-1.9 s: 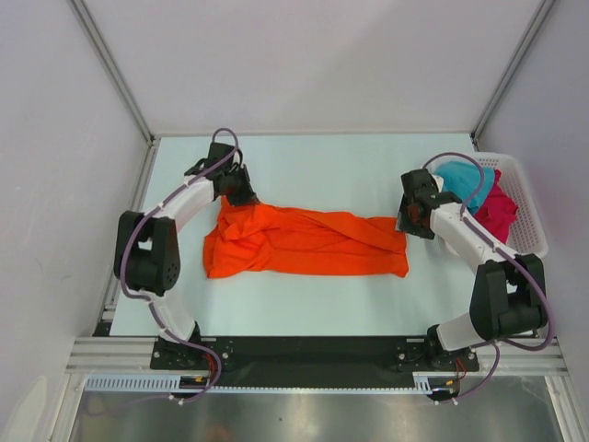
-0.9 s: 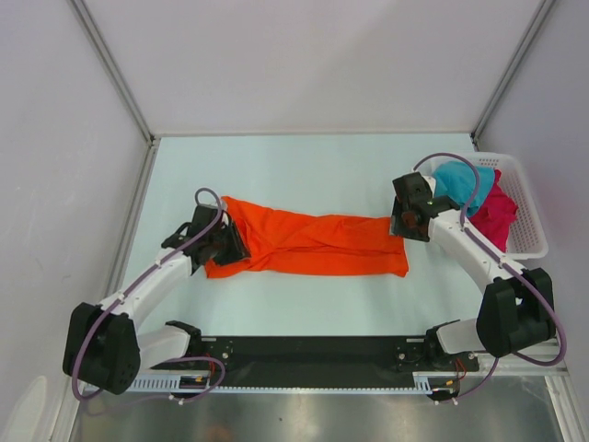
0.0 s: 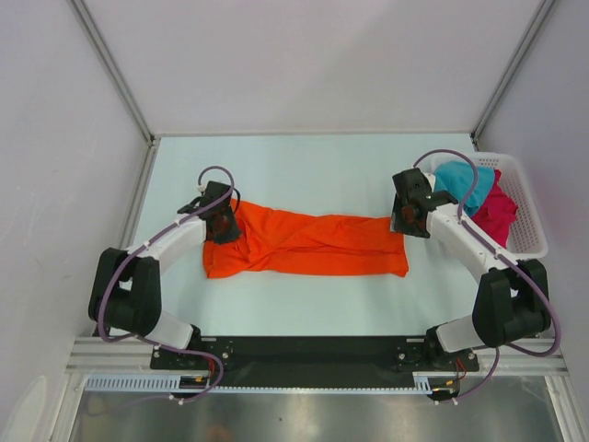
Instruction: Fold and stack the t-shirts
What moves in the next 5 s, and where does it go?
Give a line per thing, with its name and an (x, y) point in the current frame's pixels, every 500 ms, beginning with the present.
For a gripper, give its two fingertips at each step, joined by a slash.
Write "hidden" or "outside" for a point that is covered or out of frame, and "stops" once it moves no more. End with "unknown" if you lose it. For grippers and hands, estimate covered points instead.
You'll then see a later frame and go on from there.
robot's left gripper: (235, 238)/(235, 238) (228, 228)/(228, 228) (211, 238)/(222, 233) (213, 232)/(227, 226) (222, 228)/(222, 228) (212, 230)/(212, 230) (211, 254)/(213, 253) (205, 241)/(208, 240) (225, 231)/(226, 231) (227, 265)/(228, 265) (221, 252)/(225, 250)

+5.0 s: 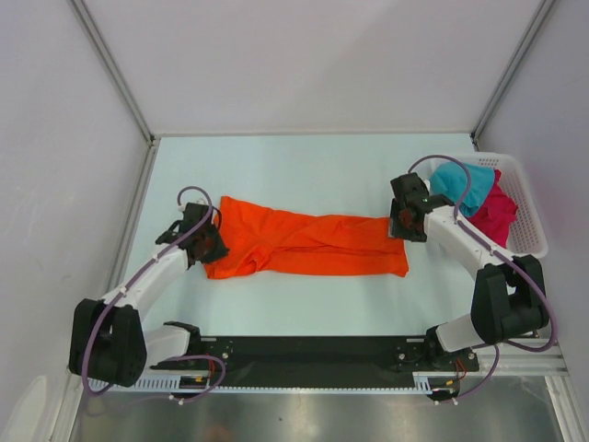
robot's right gripper: (396, 236)/(411, 239) (393, 229)/(409, 232) (388, 232)/(405, 234) (397, 247)/(399, 247) (401, 245)/(401, 245) (410, 254)/(410, 254) (407, 259)/(414, 260) (398, 247)/(409, 249) (385, 237)/(394, 238) (399, 230)/(399, 230) (397, 224)/(402, 225)

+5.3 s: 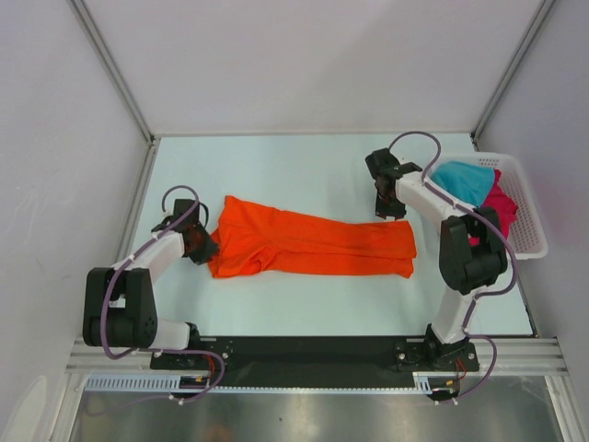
orange t-shirt: (302, 243) (302, 243) (302, 243) (302, 243) (302, 243) (303, 243) (301, 242) (273, 222) (265, 215) stops
robot's left gripper: (210, 258)/(216, 254) (221, 256)/(223, 254) (211, 248)/(211, 248) (200, 241)/(206, 232) (197, 244)/(214, 222) (218, 244)/(235, 224) (227, 241)/(227, 241) (201, 188)/(202, 188) (190, 186)/(208, 166) (226, 193)/(247, 178) (287, 247)/(312, 241)
robot's right gripper: (388, 217)/(395, 218) (385, 212)/(393, 213) (388, 212)/(397, 212) (383, 207)/(391, 207) (378, 210)/(387, 210) (378, 210)/(387, 210) (379, 210)/(388, 210) (382, 208)/(391, 209) (385, 209)/(394, 209) (379, 215)/(388, 216) (370, 221)/(378, 221)

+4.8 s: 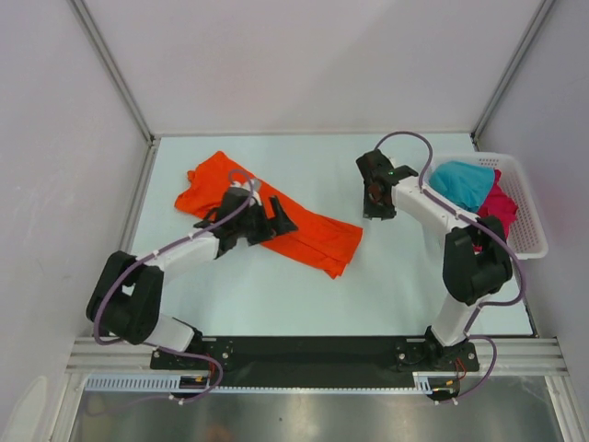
orange t-shirt: (264, 215) (264, 215) (264, 215) (264, 215) (265, 215) (266, 215) (265, 216) (261, 223) stops
robot's left gripper: (272, 235)/(295, 227) (302, 268)/(328, 264) (313, 274)/(340, 268) (325, 266)/(349, 252) (335, 268)/(353, 249) (349, 260)/(349, 260) (329, 277)/(329, 277) (285, 293)/(285, 293) (271, 311)/(281, 296) (270, 306)/(281, 291) (275, 286)/(290, 270)
robot's right gripper: (372, 217)/(381, 218) (369, 220)/(377, 221) (371, 222)/(379, 223) (380, 222)/(389, 222) (388, 213)/(396, 215) (389, 212)/(398, 213) (388, 210)/(397, 212) (360, 221)/(371, 221) (326, 249)/(336, 248) (321, 249)/(331, 249) (320, 248)/(330, 247)

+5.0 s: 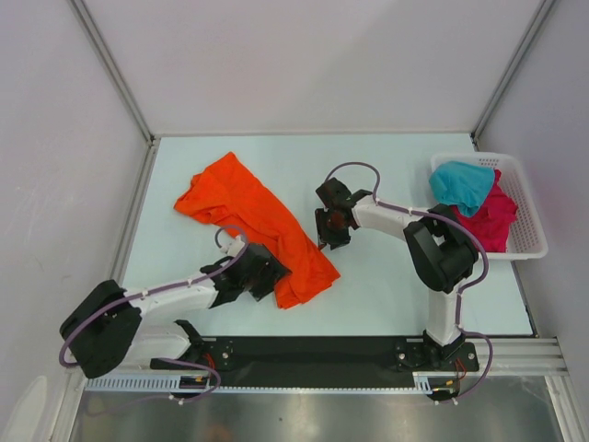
orange t-shirt: (259, 227) (260, 227) (267, 235) (263, 245) (259, 249) (261, 246) (272, 238) (276, 236) (275, 234) stops
robot's left gripper: (274, 286)/(289, 271) (297, 283)/(307, 274) (319, 291)/(319, 291) (294, 310)/(294, 310) (274, 315)/(274, 315) (272, 318)/(272, 318) (273, 310)/(273, 310) (272, 310)/(272, 310) (278, 305)/(278, 305) (275, 290)/(275, 290) (274, 290)/(274, 290)
robot's right gripper: (320, 248)/(330, 247) (322, 245)/(332, 245) (333, 238)/(343, 238) (306, 208)/(316, 208) (276, 206)/(285, 209) (260, 216)/(260, 216) (297, 196)/(297, 196) (306, 187)/(311, 189) (325, 225)/(333, 227) (315, 272)/(323, 273) (319, 282)/(328, 282)

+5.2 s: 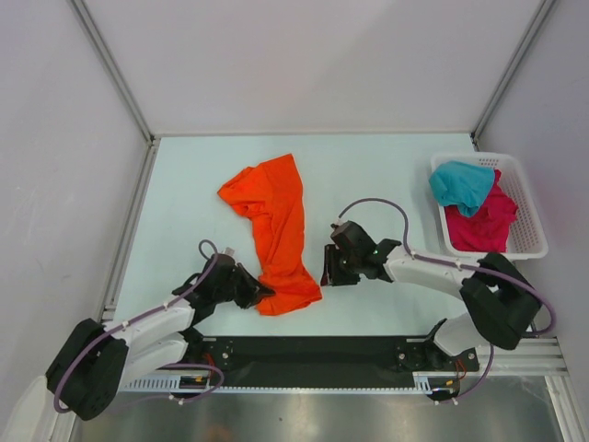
orange t-shirt: (274, 230) (274, 232) (274, 233) (274, 233) (274, 233) (274, 233) (274, 233) (275, 234) (274, 229) (272, 213) (273, 212)
robot's left gripper: (273, 292)/(273, 292) (270, 298)/(270, 298) (270, 301)/(270, 301) (270, 301)/(270, 301) (270, 301)/(270, 301) (270, 301)/(270, 301) (270, 298)/(270, 298) (273, 300)/(273, 300) (276, 293)/(277, 289) (275, 252)/(277, 248) (266, 246)/(267, 242)
robot's right gripper: (322, 283)/(331, 283) (324, 298)/(334, 298) (307, 302)/(317, 300) (306, 293)/(316, 292) (306, 297)/(316, 296) (307, 301)/(317, 299) (314, 303)/(314, 303) (316, 298)/(316, 298) (312, 271)/(312, 271) (305, 224)/(305, 224) (305, 215)/(305, 215)

